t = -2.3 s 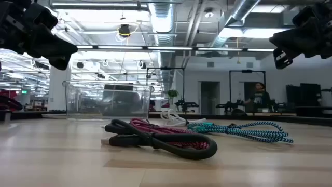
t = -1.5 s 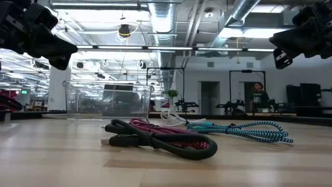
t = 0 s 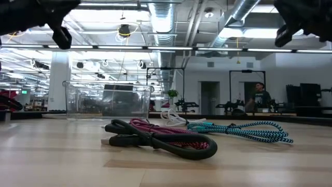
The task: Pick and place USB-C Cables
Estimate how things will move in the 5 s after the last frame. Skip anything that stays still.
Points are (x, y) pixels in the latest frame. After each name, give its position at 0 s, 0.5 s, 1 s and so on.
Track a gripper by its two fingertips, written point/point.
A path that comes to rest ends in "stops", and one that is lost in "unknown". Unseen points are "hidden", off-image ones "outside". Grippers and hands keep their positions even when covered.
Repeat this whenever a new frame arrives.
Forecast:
pink braided cable: (167, 133) (167, 133) (167, 133) (167, 133) (167, 133) (167, 133) (167, 133) (167, 133) (167, 133) (168, 132) (174, 127)
robot's left gripper: outside outside outside outside (122, 6)/outside (142, 20)/(136, 5) (149, 47)/(144, 35) (161, 70)/(143, 65) (159, 105)/(137, 108) (163, 116)/(140, 120) (159, 128)/(138, 134)
robot's right gripper: outside/(275, 2) outside outside outside outside (271, 25)/(268, 31) (294, 46)/(287, 55) (314, 61)/(291, 81) (311, 60)/(290, 80) stops

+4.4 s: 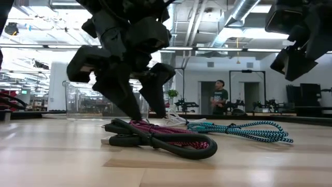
pink braided cable: (167, 133) (173, 128) (179, 123) (188, 106) (178, 29) (139, 9) (121, 31) (117, 62) (115, 85) (117, 105) (114, 106)
robot's left gripper: (162, 116)/(140, 120) (161, 128)/(137, 134) (150, 131)/(148, 131) (164, 107)/(164, 107) (165, 32)/(165, 32) outside (119, 34)/(119, 34) (107, 67)/(107, 67) (105, 91)/(105, 91) (110, 107)/(110, 107) (101, 109)/(101, 109)
robot's right gripper: (310, 60)/(290, 80) (310, 59)/(290, 79) (309, 59)/(290, 79) (305, 60)/(287, 80) (305, 60)/(287, 80) (304, 59)/(287, 79) (303, 59)/(286, 79) (300, 60)/(284, 79) stops

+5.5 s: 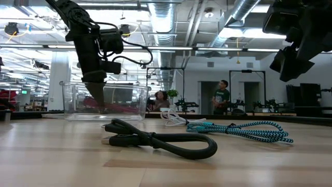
pink braided cable: (111, 108) (109, 114) stops
white cable: (181, 119) (181, 119) (181, 119) (181, 119) (181, 119) (181, 119) (181, 120) (181, 110) (181, 83) (171, 64) (147, 56)
robot's left gripper: (99, 109)/(99, 110) (101, 105)/(102, 106) (128, 56)/(129, 53) (166, 38)/(168, 35) (188, 77)/(192, 77) (185, 110)/(190, 113) (184, 124)/(187, 126) (185, 124)/(185, 125) (187, 99)/(188, 99) (178, 50)/(178, 50) (140, 26)/(140, 25)

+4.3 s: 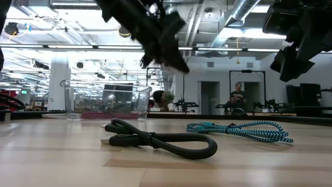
white cable: (181, 68) (156, 60) (132, 52) (112, 49) (109, 66) (106, 79) (108, 84) (106, 97) (106, 102) (104, 106) (103, 106)
robot's left gripper: (186, 70)/(186, 70) (155, 30)/(155, 30) (125, 33)/(125, 32) (116, 54)/(116, 54) (111, 77)/(111, 77) (108, 82)/(108, 82) (110, 88)/(110, 88) (108, 100)/(108, 100) (106, 101)/(106, 102) (101, 104)/(100, 104) (101, 104)/(99, 105)

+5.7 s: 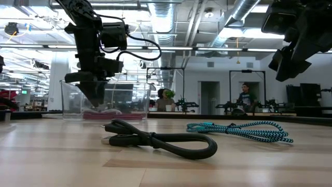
black cable: (159, 141) (159, 141) (159, 141) (159, 141) (159, 141) (159, 141) (158, 129) (156, 100) (153, 71) (143, 45) (121, 36)
robot's left gripper: (102, 104)/(97, 106) (109, 84)/(105, 86) (133, 19)/(129, 13) outside outside (155, 69)/(136, 64) (146, 104)/(127, 103) (135, 145)/(119, 149) (129, 131)/(126, 131) (130, 32)/(129, 31) (112, 37)/(112, 37)

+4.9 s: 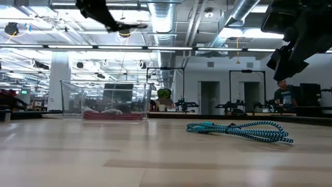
black cable: (126, 26) (104, 73) (101, 90) (99, 101) (96, 112) (95, 114) stops
robot's left gripper: (117, 29)/(117, 29) (98, 71)/(98, 71) (93, 88)/(93, 88) (89, 105)/(89, 105) (86, 112)/(84, 112) (98, 92)/(96, 92) (153, 25)/(152, 20) (195, 26)/(190, 21) (213, 86)/(201, 89) (218, 122)/(206, 128) (203, 133)/(198, 134)

